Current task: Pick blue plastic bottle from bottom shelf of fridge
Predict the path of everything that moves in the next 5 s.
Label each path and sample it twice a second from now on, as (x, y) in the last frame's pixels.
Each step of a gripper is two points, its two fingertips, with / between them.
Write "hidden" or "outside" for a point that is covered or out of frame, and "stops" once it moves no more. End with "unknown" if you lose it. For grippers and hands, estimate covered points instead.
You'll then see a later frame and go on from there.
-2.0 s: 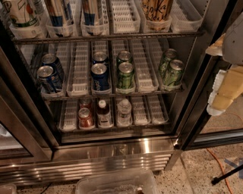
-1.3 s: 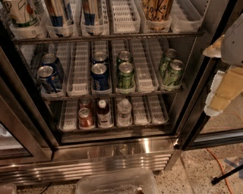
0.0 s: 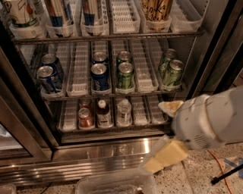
robot gripper: (141, 171)/(159, 105) (121, 176)/(146, 114) (118, 170)/(147, 111) (119, 164)/(149, 109) (118, 155)/(151, 102) (116, 145)/(150, 97) (116, 144)/(148, 97) (114, 145)/(147, 98) (113, 145)/(145, 100) (107, 145)/(141, 103) (99, 149)/(134, 110)

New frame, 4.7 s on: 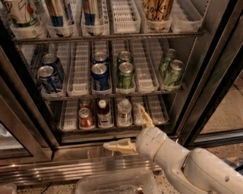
robot gripper: (104, 145)/(139, 105) (96, 151)/(132, 112) (92, 155)/(128, 118) (92, 157)/(128, 122) (93, 157)/(129, 125) (95, 157)/(131, 127) (98, 156)/(133, 129) (100, 155)/(136, 129) (102, 153)/(138, 127) (101, 148)/(136, 124) (100, 144)/(134, 121)

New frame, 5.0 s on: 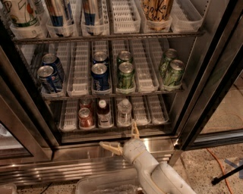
robot gripper: (100, 144)/(134, 121) (102, 139)/(130, 121) (105, 135)/(126, 122) (107, 133)/(122, 123) (108, 131)/(121, 124) (107, 130)/(121, 121) (106, 128)/(119, 117) (103, 125)/(117, 114) (100, 122)/(114, 112) (97, 119)/(112, 109) (95, 117)/(110, 107)

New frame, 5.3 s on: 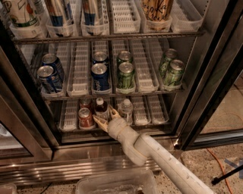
brown tea bottle with white cap: (102, 111) (101, 111) (102, 111) (102, 111) (103, 111) (103, 112) (101, 113) (100, 114) (99, 115) (99, 115) (98, 117)
robot gripper: (93, 116)/(109, 105) (92, 116)/(108, 105) (93, 115)/(109, 105) (94, 115)/(109, 105) (94, 116)/(110, 105) (94, 116)/(110, 105) (93, 118)/(109, 106) (92, 119)/(106, 105) (90, 120)/(104, 104) (90, 122)/(104, 105) (89, 126)/(103, 108)

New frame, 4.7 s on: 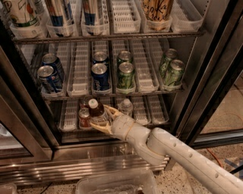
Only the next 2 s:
robot gripper: (90, 123)/(104, 105) (89, 128)/(103, 109) (88, 130)/(102, 111) (87, 131)/(102, 111) (87, 130)/(103, 109)

